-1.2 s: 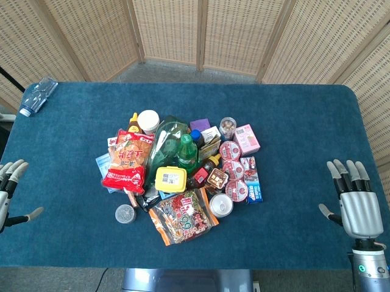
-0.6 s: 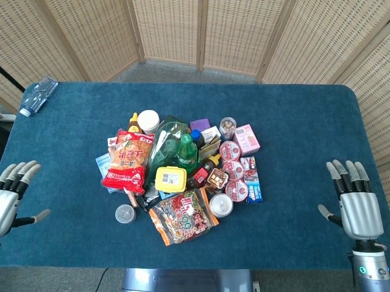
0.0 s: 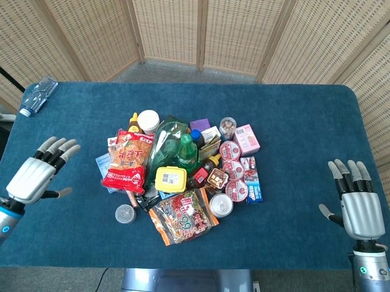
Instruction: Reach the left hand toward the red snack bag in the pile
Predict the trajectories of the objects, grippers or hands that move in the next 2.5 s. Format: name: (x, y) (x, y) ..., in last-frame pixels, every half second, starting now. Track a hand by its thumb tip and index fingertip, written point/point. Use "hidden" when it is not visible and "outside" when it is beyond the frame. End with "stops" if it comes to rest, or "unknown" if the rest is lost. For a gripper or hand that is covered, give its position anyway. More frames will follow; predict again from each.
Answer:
red snack bag: (128, 162) (128, 162) (128, 162) (128, 163) (121, 170) (114, 161)
left robot hand: (71, 189)/(79, 147) (81, 173)/(104, 142) (107, 169)/(138, 147) (115, 175)/(147, 158) (120, 174)/(136, 167) (114, 166)/(127, 158)
right robot hand: (320, 206)/(330, 162) (322, 205)/(335, 161) (323, 205)/(336, 161) (325, 204)/(339, 160) (325, 204)/(339, 160) (323, 205)/(336, 161)

